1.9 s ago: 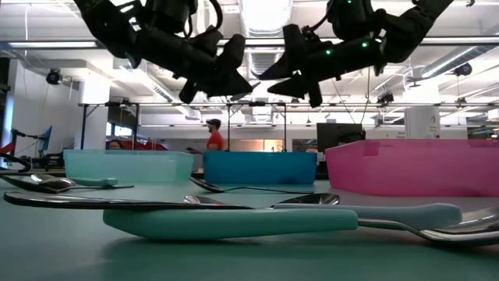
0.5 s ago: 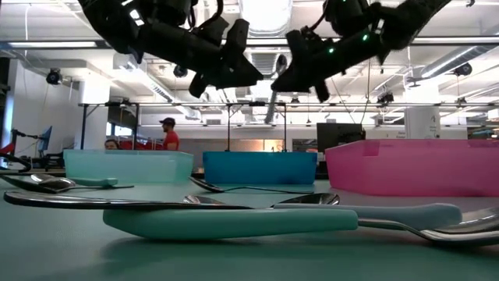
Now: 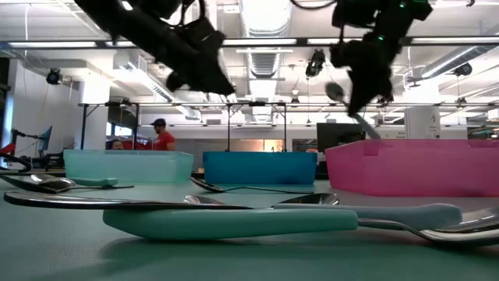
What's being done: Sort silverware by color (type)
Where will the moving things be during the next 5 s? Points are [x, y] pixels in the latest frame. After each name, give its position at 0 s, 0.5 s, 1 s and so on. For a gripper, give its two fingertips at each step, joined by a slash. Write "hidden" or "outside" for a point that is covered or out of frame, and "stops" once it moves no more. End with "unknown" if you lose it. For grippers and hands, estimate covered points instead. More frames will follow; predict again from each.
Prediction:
green-handled spoon: [76, 181] [76, 181] [76, 181] [76, 181] [78, 181] [80, 182] [85, 178] [108, 156] [146, 126] [185, 96] [220, 98]
all-metal spoon: [58, 184] [58, 184] [58, 184] [58, 184] [56, 185] [55, 185] [57, 184] [61, 184] [73, 184] [86, 183] [91, 183]
robot's left gripper: [228, 95]/[232, 93] [114, 129]/[117, 128] [97, 161]/[94, 161] [92, 185]/[87, 187] [94, 187]/[88, 189] [101, 189]/[94, 194] [102, 185]/[100, 187] [158, 137]/[159, 139] [159, 100]/[162, 101] [198, 67]/[201, 67] [236, 67]/[239, 67]
robot's right gripper: [355, 118]/[355, 118] [385, 130]/[386, 132] [385, 128]/[387, 133] [385, 128]/[386, 133] [385, 128]/[386, 133] [384, 128]/[385, 133] [384, 128]/[385, 132] [384, 128]/[385, 132] [381, 131]/[381, 133] [365, 129]/[366, 131] [351, 124]/[352, 126]

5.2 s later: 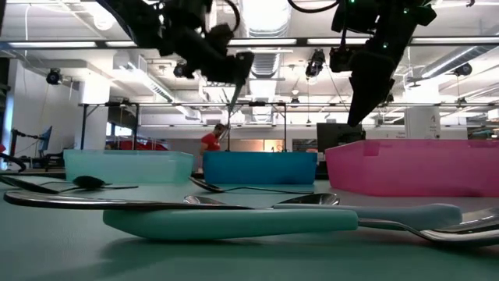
all-metal spoon: [91, 183] [91, 183] [91, 183] [91, 183] [88, 183] [72, 184] [123, 140] [145, 125] hidden hidden hidden
all-metal spoon: [41, 183] [41, 183] [41, 183] [41, 183] [41, 183] [41, 183] [41, 183] [41, 183] [41, 183] [32, 184] [23, 186]
robot's left gripper: [239, 84]/[242, 84] [243, 101]/[254, 102] [196, 113]/[204, 113] [102, 164]/[116, 163] [85, 183]/[100, 183] [79, 193]/[79, 193] [142, 139]/[142, 139] [144, 126]/[144, 126] [134, 144]/[136, 145] [140, 149]/[145, 144] [146, 145]/[150, 144]
robot's right gripper: [351, 125]/[353, 126] [351, 125]/[353, 126] [352, 125]/[352, 126] [346, 122]/[347, 124] [345, 122]/[346, 124] [345, 122]/[346, 123] [340, 120]/[340, 121] [334, 118]/[335, 119] stops

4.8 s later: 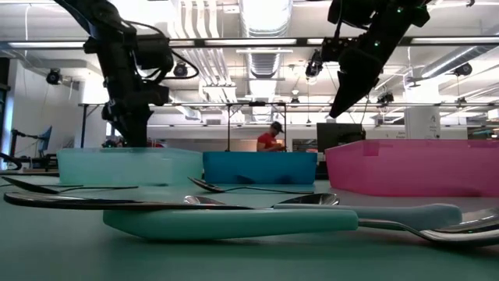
all-metal spoon: [23, 186] [23, 186] [23, 186] [23, 186] [23, 186] [23, 186] [24, 186] [25, 186] [26, 186] [85, 161] [147, 127]
mint green plastic bin: [129, 167] [129, 167] [131, 167] [137, 167] stops
robot's left gripper: [138, 152]/[142, 151] [141, 127]/[144, 122] [112, 156]/[115, 155] [120, 163]/[126, 165] [129, 161]/[136, 162] [64, 151]/[70, 151] [14, 163]/[21, 165] [8, 179]/[14, 184] [8, 195]/[8, 196] [91, 164]/[91, 164] [164, 117]/[164, 117]

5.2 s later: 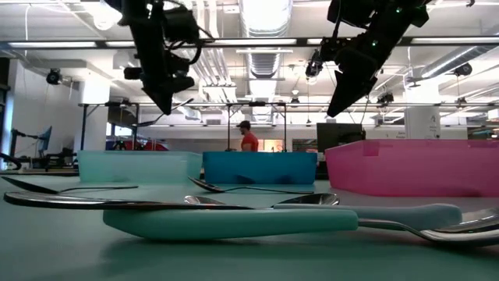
all-metal spoon: [162, 116] [150, 139] [137, 163] [129, 178] stops
all-metal spoon: [67, 187] [67, 187] [67, 187] [67, 187] [67, 187] [67, 187] [66, 187] [65, 187] [103, 168] [142, 128] hidden
robot's left gripper: [166, 115]/[166, 115] [146, 138]/[146, 138] [142, 153]/[144, 155] [157, 125]/[162, 125] [163, 91]/[167, 86] [97, 149]/[103, 146] [73, 186]/[88, 181] [71, 203]/[75, 204] [116, 169]/[116, 169] [157, 119]/[157, 119] [144, 129]/[147, 130]

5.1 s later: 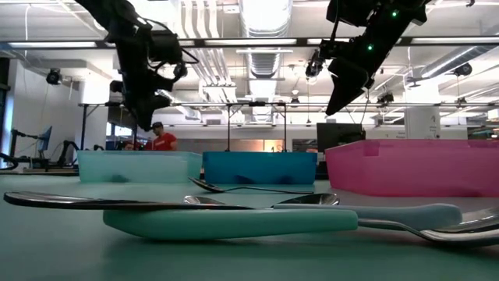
all-metal spoon: hidden hidden hidden hidden hidden hidden hidden [76, 81] [147, 95] hidden hidden
robot's left gripper: [143, 129]/[146, 131] [140, 130]/[143, 128] [46, 120]/[45, 117] outside outside outside outside [56, 88]/[56, 88] [143, 104]/[144, 104] [141, 127]/[142, 128] [147, 129]/[152, 130]

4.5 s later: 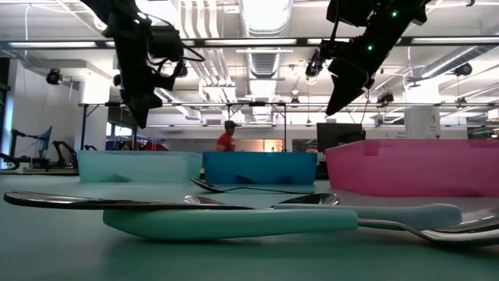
gray-handled spoon: hidden hidden hidden hidden hidden hidden hidden hidden hidden [159, 66] [192, 70]
robot's left gripper: [141, 127]/[142, 128] [147, 129]/[152, 130] [90, 118]/[91, 114] outside outside outside outside outside [101, 3]/[101, 0] [153, 43]/[154, 42] [199, 67]/[200, 66]
robot's right gripper: [329, 115]/[331, 115] [329, 115]/[331, 115] [329, 115]/[331, 115] [329, 115]/[331, 115] [329, 115]/[331, 115] [329, 115]/[331, 115] [329, 115]/[331, 115] [329, 115]/[331, 115] [322, 111]/[325, 111] [293, 88]/[298, 92] [252, 47]/[255, 56]

